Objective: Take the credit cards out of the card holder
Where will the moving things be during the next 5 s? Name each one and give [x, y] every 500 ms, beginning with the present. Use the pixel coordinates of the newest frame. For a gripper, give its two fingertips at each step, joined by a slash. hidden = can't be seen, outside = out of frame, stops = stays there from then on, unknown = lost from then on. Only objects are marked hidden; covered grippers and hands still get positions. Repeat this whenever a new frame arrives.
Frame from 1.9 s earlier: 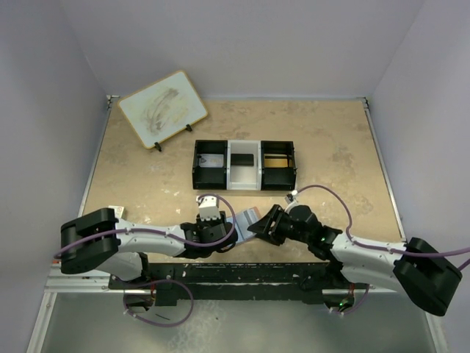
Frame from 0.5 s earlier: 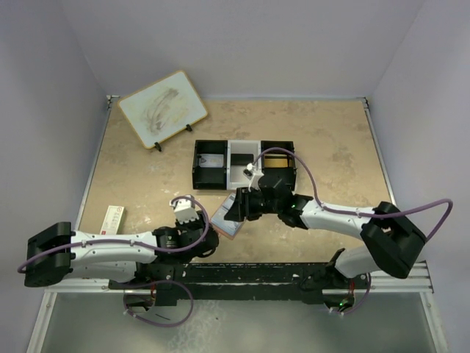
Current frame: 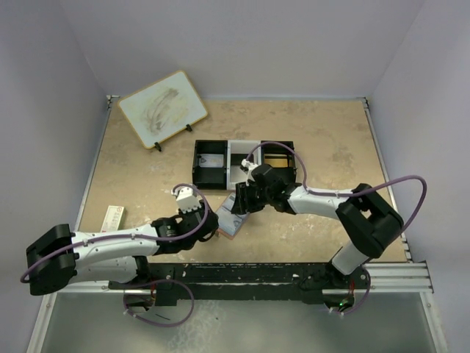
brown card holder with clear sleeves: [234, 215] [234, 220] [235, 224] stops
silver card with black stripe: [241, 206] [241, 212] [244, 218] [247, 219] hidden hidden hidden [248, 224] stops
robot's left gripper: [206, 219]/[216, 216] [207, 220]/[217, 217] [222, 217]/[231, 215] [224, 224]/[232, 222] [223, 226]/[227, 225] [220, 227]/[225, 227] [218, 229]/[221, 229] [218, 227]/[220, 227] [218, 227]/[220, 227] [229, 222]/[233, 221] [231, 227]/[233, 226]
robot's right gripper: [232, 211]/[240, 209] [238, 225]/[241, 225] [235, 233]/[236, 234] [238, 218]/[241, 218] [234, 226]/[238, 226] [234, 226]/[237, 226] [234, 228]/[235, 228] [240, 227]/[240, 227] [247, 230]/[247, 230] stops

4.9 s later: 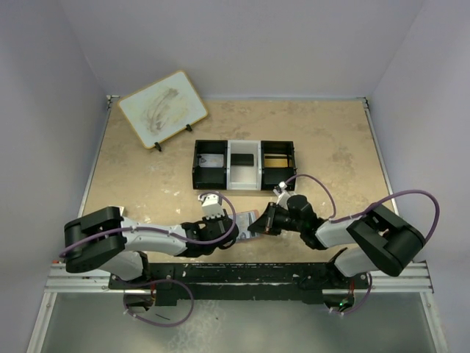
silver card with black stripe: [250, 224] [250, 224] [246, 206] [242, 188] [234, 168] [215, 148] [212, 154] [211, 158] hidden hidden hidden
robot's left gripper: [231, 227]/[234, 226] [232, 227]/[233, 226] [227, 227]/[229, 226] [203, 209]/[217, 205] [155, 191]/[175, 182] [129, 191]/[148, 179] [123, 189]/[143, 175] [124, 187]/[144, 174] [120, 188]/[140, 174] [114, 189]/[133, 174] [113, 189]/[133, 174]
robot's right gripper: [248, 228]/[248, 228] [245, 225]/[246, 226] [244, 223]/[244, 223] [252, 202]/[252, 202] [240, 169]/[240, 169] [216, 146]/[216, 146] [211, 151]/[211, 151] [213, 149]/[213, 149] [212, 155]/[212, 155] stops

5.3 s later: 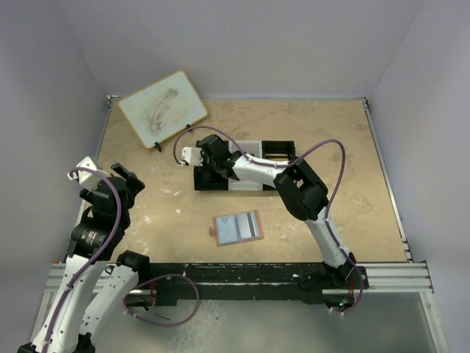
robot's left gripper: [114, 189]/[133, 174] [114, 189]/[133, 174] [117, 188]/[137, 174] [119, 189]/[139, 174] [120, 189]/[139, 175] [119, 189]/[139, 175] [119, 189]/[139, 175] [121, 189]/[141, 175] [129, 189]/[149, 176] [130, 189]/[150, 176] [144, 186]/[163, 176]
robot's right gripper: [214, 163]/[215, 152] [210, 164]/[213, 147] [220, 151]/[242, 137] [238, 185]/[255, 181] [222, 215]/[236, 211] [219, 226]/[235, 220] [218, 223]/[233, 218] [219, 222]/[232, 219] [216, 221]/[230, 218] [216, 219]/[227, 216] [220, 219]/[229, 217]

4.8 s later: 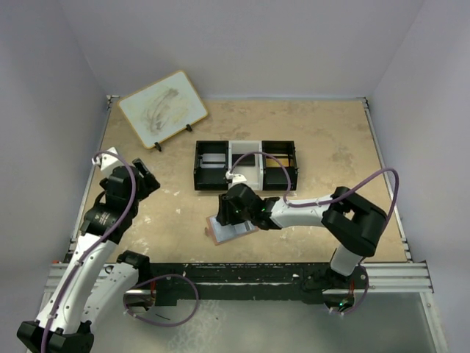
robot's left gripper: [133, 188]/[153, 176] [185, 197]/[199, 193] [220, 216]/[233, 216] [220, 216]/[233, 215] [216, 215]/[228, 214] [221, 222]/[230, 222] [222, 226]/[230, 226] [220, 230]/[224, 230] [219, 229]/[222, 229] stops
robot's right gripper: [218, 218]/[227, 216] [226, 219]/[234, 219] [232, 212]/[240, 213] [249, 209]/[259, 209] [236, 206]/[242, 206] [231, 216]/[236, 216] [232, 220]/[236, 220] [234, 222]/[237, 222] stops

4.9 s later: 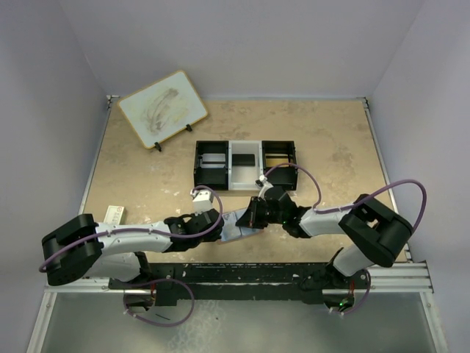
robot's left gripper: [218, 229]/[219, 229] [217, 229]/[218, 229] [217, 229]/[218, 229] [217, 229]/[218, 229] [216, 230]/[217, 230] [215, 230]/[217, 230] [238, 213]/[241, 213] [231, 219]/[232, 219] stops
robot's right gripper: [237, 223]/[237, 223] [238, 224]/[238, 224] [238, 224]/[238, 224] [242, 220]/[242, 220] [244, 219]/[244, 219] [245, 219]/[245, 219] [245, 219]/[245, 219] [242, 218]/[244, 219] [244, 218]/[244, 218] [250, 219]/[250, 219] [248, 218]/[250, 218]

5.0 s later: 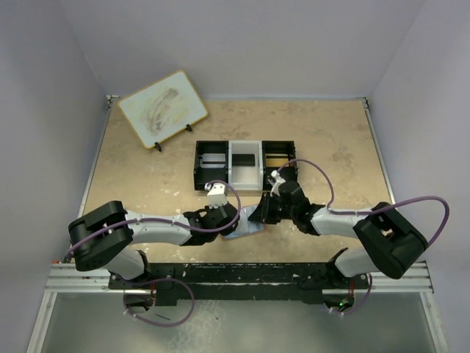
robot's right gripper: [249, 218]/[251, 218] [245, 219]/[245, 219] [251, 217]/[251, 217] [253, 219]/[253, 219] [252, 219]/[252, 219] [252, 218]/[253, 218] [254, 217]/[254, 217] [257, 217]/[257, 217] [252, 212]/[252, 212] [254, 215]/[254, 215] [259, 215]/[259, 215]

